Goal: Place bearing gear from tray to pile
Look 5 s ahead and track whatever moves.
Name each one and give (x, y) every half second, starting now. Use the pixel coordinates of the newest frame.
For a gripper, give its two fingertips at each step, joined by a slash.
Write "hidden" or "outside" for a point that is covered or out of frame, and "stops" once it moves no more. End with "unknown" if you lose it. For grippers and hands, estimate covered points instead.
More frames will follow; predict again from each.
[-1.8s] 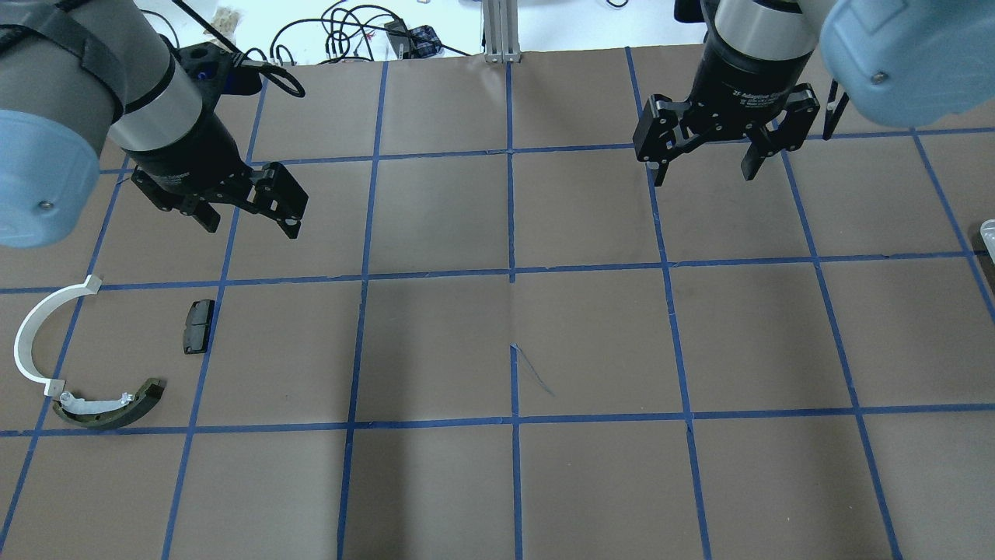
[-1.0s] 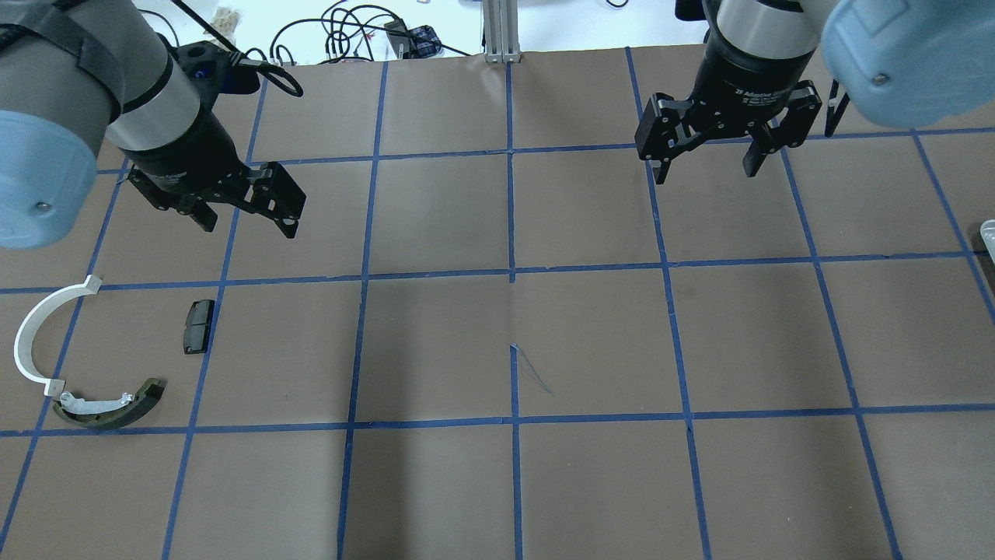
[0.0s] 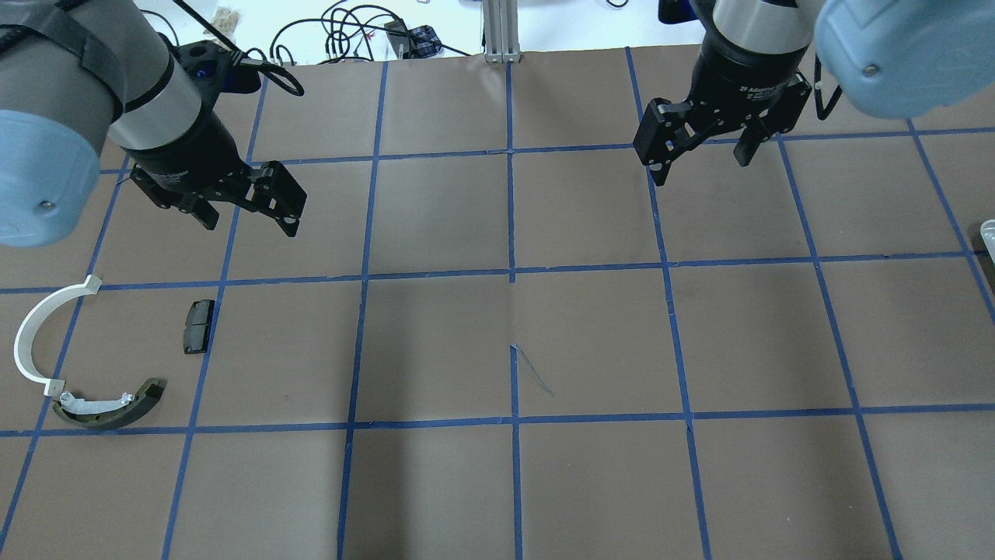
robot's right gripper: (658, 179)/(736, 161) (670, 153)/(748, 138) (785, 140)/(869, 132) (950, 160)/outside outside outside outside outside outside outside outside

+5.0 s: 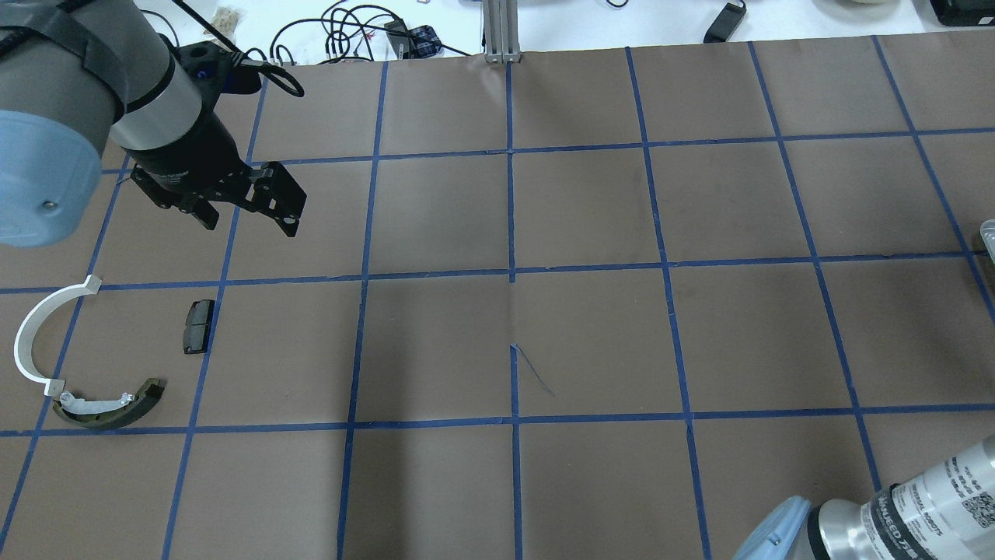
small black bearing gear: hidden hidden hidden (913, 249) (749, 248) (588, 253) (469, 314) (461, 322) (454, 328) stops
robot's left gripper: (219, 225)/(292, 230) (220, 225)/(293, 231) (220, 225)/(293, 230) (220, 225)/(293, 231) (222, 231)/(295, 236) (223, 228)/(295, 234) (224, 229)/(296, 235) (226, 228)/(298, 234) (233, 229)/(303, 235) (289, 246)/(355, 249) (368, 273)/(429, 279)
robot's right gripper: outside outside outside (916, 240)/(931, 238) (753, 220)/(768, 218) (583, 254)/(598, 254) (468, 313)/(482, 316) (439, 317)/(475, 324) (479, 250)/(537, 254) (632, 189)/(690, 195) (799, 180)/(859, 174)

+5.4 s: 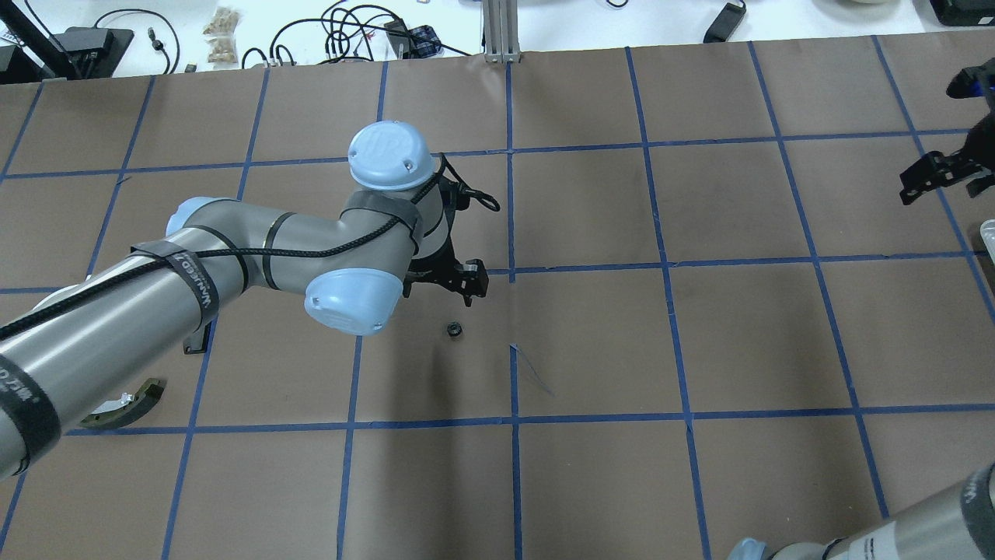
small black bearing gear: (454, 328) (454, 328) (454, 328) (452, 324) (435, 306) (313, 288) (183, 273) (129, 314) (130, 324) (138, 329) (143, 333)
small black bearing gear: hidden hidden hidden hidden hidden hidden hidden hidden hidden (860, 187) (716, 209)
robot's left gripper: (410, 294)/(467, 301) (424, 312)/(478, 320) (434, 324)/(470, 330) (440, 322)/(464, 327) (429, 302)/(442, 304) (328, 254)/(342, 256) (184, 268)/(198, 268) (122, 314)/(135, 313) (125, 324)/(138, 323) (120, 324)/(143, 321) (94, 307)/(148, 302)
robot's right gripper: (912, 197)/(975, 191) outside outside outside outside outside outside outside outside (864, 181)/(878, 180) (688, 197)/(704, 198)

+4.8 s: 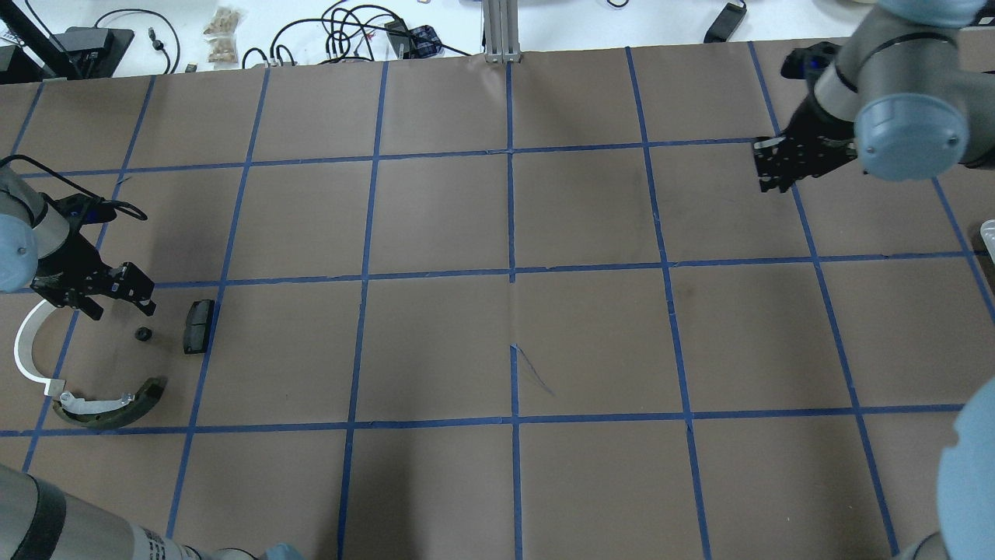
small black bearing gear: (773, 187) (652, 234) (531, 282) (498, 305) stops
robot's left gripper: (105, 318)/(149, 314) (94, 289)/(148, 286) (138, 250)/(194, 247) (185, 237)/(242, 236) (228, 229)/(285, 227) (304, 230)/(362, 228) (378, 243)/(435, 245) (433, 259)/(488, 264) (458, 284)/(509, 289) (466, 304)/(511, 309) (471, 312)/(508, 316)
robot's right gripper: (769, 186)/(784, 186) (609, 225)/(625, 226) (517, 281)/(532, 283) (495, 305)/(509, 306) (486, 285)/(525, 289) (527, 227)/(588, 229) (594, 179)/(665, 180) (667, 177)/(745, 175) (683, 171)/(765, 164) (699, 179)/(783, 173) (699, 180)/(782, 174)

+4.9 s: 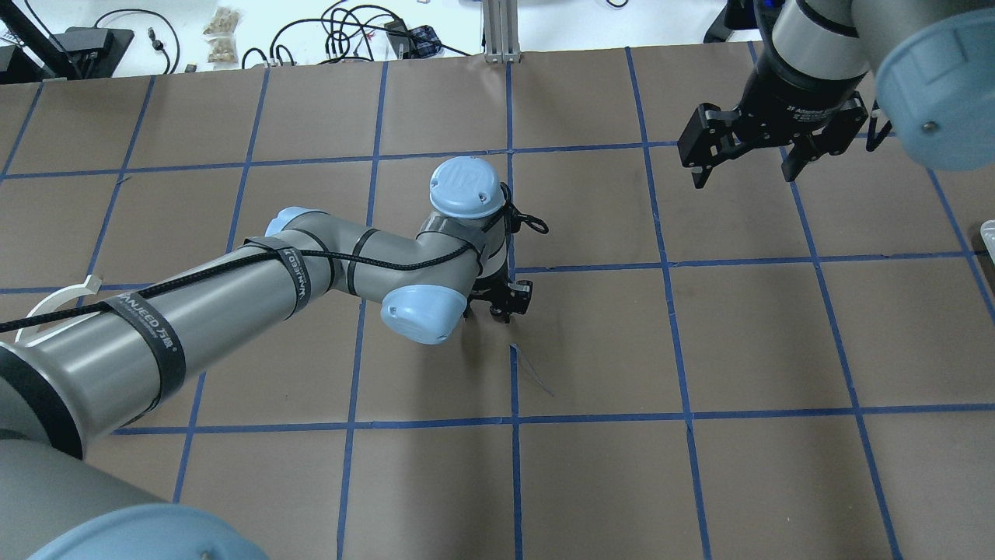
small black bearing gear: (496, 310) (495, 309) (490, 307) (459, 289) (354, 257) (194, 263) (127, 308) (113, 325) (116, 326) (123, 330) (127, 331)
robot's left gripper: (468, 313)/(507, 318) (474, 310)/(510, 314) (484, 307)/(499, 309) (465, 292)/(479, 292) (352, 253)/(365, 251) (189, 265)/(202, 263) (105, 316)/(118, 314) (109, 327)/(122, 325) (113, 329)/(125, 327) (105, 328)/(133, 325) (80, 305)/(131, 301)

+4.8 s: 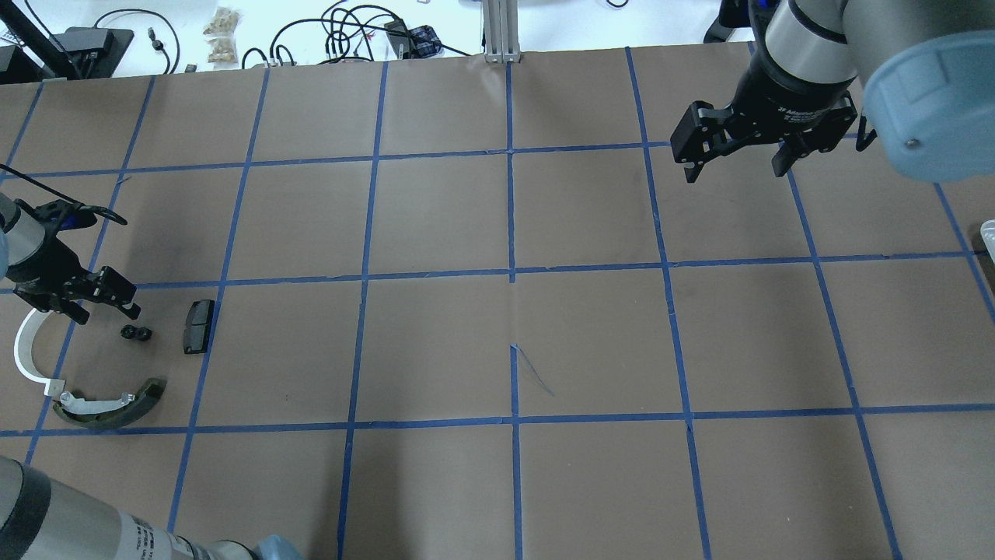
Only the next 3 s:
robot's left gripper: (90, 322)/(134, 317) (94, 264)/(147, 265) (159, 214)/(218, 215) (234, 199)/(300, 207) (249, 204)/(318, 216) (243, 221)/(315, 232) (226, 230)/(299, 240)

